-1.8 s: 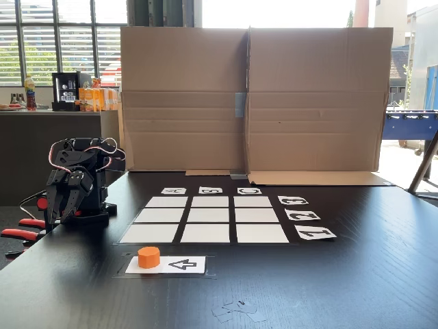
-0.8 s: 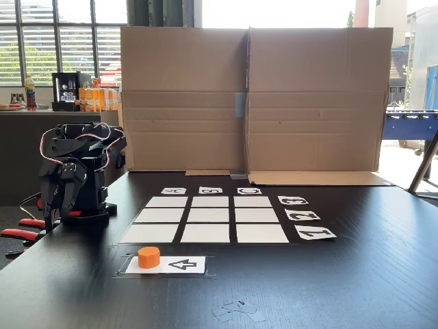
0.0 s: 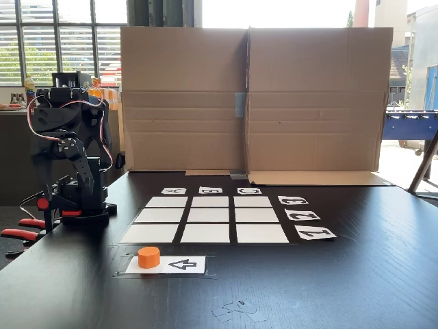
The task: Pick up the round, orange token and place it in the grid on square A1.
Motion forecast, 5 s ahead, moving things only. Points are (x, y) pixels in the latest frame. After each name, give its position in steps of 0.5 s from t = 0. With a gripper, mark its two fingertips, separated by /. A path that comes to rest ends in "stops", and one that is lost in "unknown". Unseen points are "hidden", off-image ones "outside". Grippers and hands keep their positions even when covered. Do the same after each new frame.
orange token: (149, 257) (149, 257) (149, 257) (149, 257) (149, 257) (149, 257) (149, 257) (149, 257) (149, 258) (140, 225) (123, 183)
black robot gripper: (50, 199)/(90, 196) (66, 209)/(121, 195) (89, 229)/(143, 212) (112, 249)/(164, 230) (125, 259)/(174, 239) (132, 264)/(179, 243) (134, 266)/(178, 245) (136, 267)/(172, 252) (137, 267)/(161, 260) (128, 235)/(153, 228) (111, 193)/(137, 188)

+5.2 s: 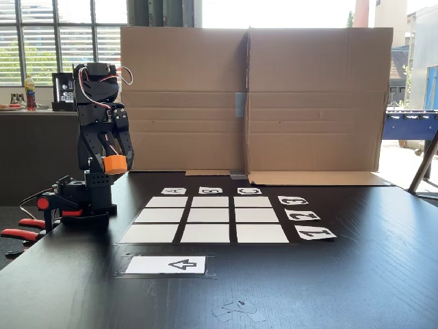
orange token: (115, 164) (116, 186) (127, 204) (139, 222) (145, 228) stops
black robot gripper: (103, 175)/(129, 169) (105, 195)/(127, 191) (117, 212)/(137, 206) (130, 229)/(147, 221) (137, 235)/(152, 226) (138, 236)/(157, 225) (135, 231)/(166, 214) (122, 202)/(161, 189) (83, 177)/(118, 169) (56, 181)/(80, 177) (48, 202)/(64, 200)

